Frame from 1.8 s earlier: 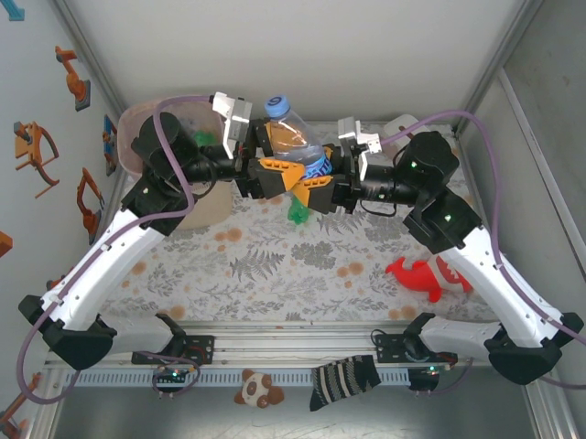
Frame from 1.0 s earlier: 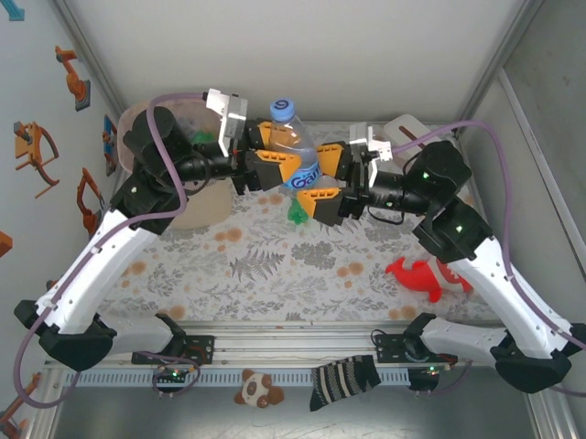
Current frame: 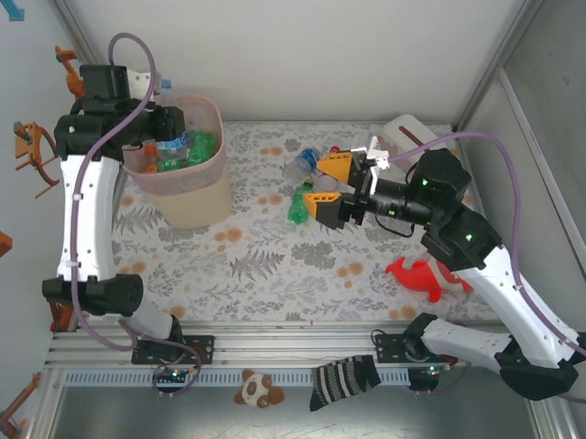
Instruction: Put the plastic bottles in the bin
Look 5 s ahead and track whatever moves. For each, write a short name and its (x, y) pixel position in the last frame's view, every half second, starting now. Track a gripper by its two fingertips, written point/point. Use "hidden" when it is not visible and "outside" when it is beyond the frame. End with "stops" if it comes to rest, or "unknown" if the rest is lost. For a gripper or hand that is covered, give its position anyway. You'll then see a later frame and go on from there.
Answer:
clear bottle with blue cap: (170, 128) (154, 140) (149, 148) (155, 152) (159, 154) stops
robot's left gripper: (163, 119)/(180, 120) (135, 129)/(152, 131) (138, 141)/(156, 145) (143, 143)/(171, 147) (147, 134)/(166, 135) (154, 147)/(165, 147) (152, 142)/(165, 141) (152, 140)/(166, 139) (158, 141)/(174, 140) (165, 139)/(179, 137) (166, 138)/(179, 136)
robot's right gripper: (306, 196)/(318, 167) (304, 197)/(317, 168) (304, 198)/(317, 169) (306, 198)/(318, 169) (306, 199)/(318, 170) (305, 201)/(317, 172) (298, 181)/(319, 164) (296, 175)/(321, 173) (296, 190)/(321, 194) (291, 205)/(314, 211) (290, 205)/(311, 212)

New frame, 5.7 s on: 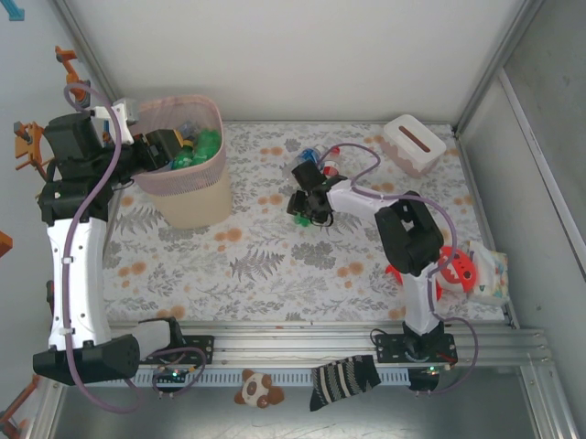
green bottle with yellow cap: (305, 205) (313, 177) (321, 149) (313, 146) (309, 152) (310, 151) (310, 151) (267, 130) (197, 117) (165, 124) (168, 123)
robot's left gripper: (167, 139)/(180, 137) (183, 129)/(193, 128) (223, 121)/(232, 130) (275, 134)/(280, 152) (310, 146)/(315, 168) (317, 150)/(321, 168) (317, 151)/(321, 168) (282, 129)/(292, 142) (186, 106)/(204, 107) (157, 133)/(166, 116) (166, 128)/(159, 106)
robot's right gripper: (294, 210)/(311, 216) (304, 194)/(322, 199) (310, 169)/(327, 166) (302, 171)/(314, 158) (297, 177)/(309, 159) (299, 177)/(310, 159) (297, 181)/(311, 159) (305, 188)/(321, 163) stops

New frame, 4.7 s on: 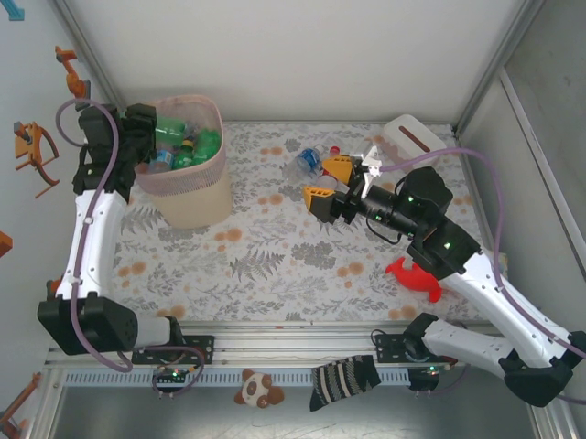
green bottle with yellow cap: (163, 129) (171, 119) (170, 108) (161, 110) (159, 112) (157, 117) (160, 122) (166, 127) stops
robot's left gripper: (153, 133)/(154, 112) (173, 122)/(163, 102) (174, 115)/(162, 96) (174, 120)/(158, 95) (172, 116)/(156, 87) (173, 79)/(166, 58) (166, 84)/(163, 68) (174, 115)/(172, 101) (163, 122)/(163, 109) (162, 122)/(163, 110) (150, 107)/(153, 94)
robot's right gripper: (305, 188)/(323, 165) (306, 190)/(324, 167) (307, 189)/(326, 166) (307, 189)/(326, 166) (307, 189)/(326, 166) (307, 189)/(326, 166) (308, 190)/(326, 167) (308, 190)/(326, 167) (311, 190)/(330, 167) (311, 190)/(329, 168) (309, 175)/(334, 162)

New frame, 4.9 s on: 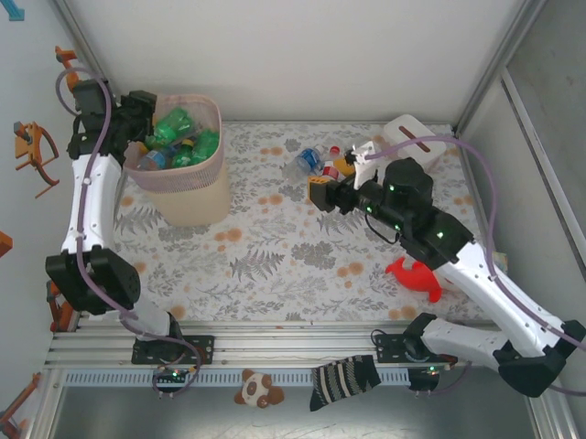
clear bottle with red cap: (329, 170) (329, 170) (329, 170) (333, 169) (337, 167) (342, 166) (322, 150) (303, 134) (289, 134) (272, 132) (247, 123)
robot's left gripper: (154, 113)/(156, 100) (149, 114)/(158, 103) (165, 137)/(179, 132) (177, 147)/(192, 144) (178, 149)/(194, 146) (182, 147)/(197, 144) (201, 133)/(214, 134) (247, 129)/(258, 139) (277, 133)/(283, 153) (286, 137)/(288, 157) (288, 138)/(289, 154)
robot's right gripper: (309, 179)/(333, 164) (327, 166)/(351, 163) (327, 168)/(351, 172) (320, 168)/(343, 175) (322, 178)/(340, 184) (331, 177)/(347, 183) (322, 159)/(338, 160) (294, 154)/(306, 146) (274, 169)/(282, 155) (272, 173)/(277, 158) (275, 178)/(283, 155)

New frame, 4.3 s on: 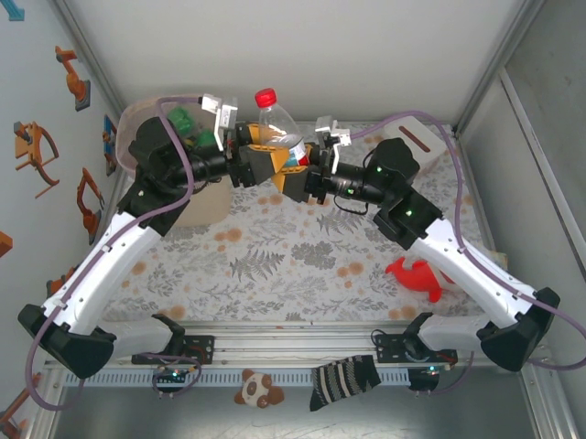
clear bottle with red cap: (282, 136) (257, 127) (232, 117) (189, 112) (147, 142) (137, 144) (140, 150) (138, 150) stops
robot's left gripper: (284, 136)/(288, 156) (288, 139)/(289, 155) (269, 126)/(276, 139) (183, 113)/(201, 117) (138, 129)/(159, 132) (128, 131)/(148, 134) (135, 148)/(155, 150) (127, 150)/(156, 150) (124, 146)/(156, 146) (124, 136)/(157, 135) (152, 142)/(178, 138)
robot's right gripper: (272, 172)/(278, 157) (273, 173)/(278, 157) (289, 178)/(303, 155) (295, 183)/(314, 162) (291, 185)/(310, 164) (291, 186)/(310, 166) (291, 186)/(310, 165) (290, 186)/(309, 166) (290, 185)/(309, 165) (296, 156)/(322, 148) (306, 149)/(333, 155)

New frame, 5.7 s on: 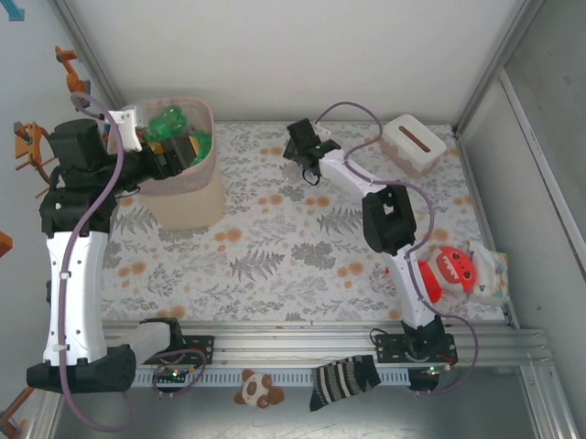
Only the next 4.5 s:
blue-label bottle with white cap: (303, 164) (304, 164) hidden hidden (322, 131) (316, 128) (304, 133) (291, 144) (303, 139) (304, 139)
robot's left gripper: (174, 145)/(196, 144) (180, 146)/(201, 146) (184, 148)/(204, 147) (191, 146)/(210, 145) (213, 131)/(230, 138) (251, 120)/(262, 142) (287, 122)/(290, 156) (307, 133)/(307, 168) (312, 131)/(314, 162) (313, 134)/(315, 159)
robot's right gripper: (295, 151)/(319, 162) (293, 165)/(315, 175) (301, 177)/(318, 184) (308, 178)/(324, 184) (312, 161)/(330, 163) (312, 151)/(326, 141) (296, 171)/(302, 152) (288, 183)/(294, 160) (297, 176)/(306, 153) (297, 176)/(307, 153)

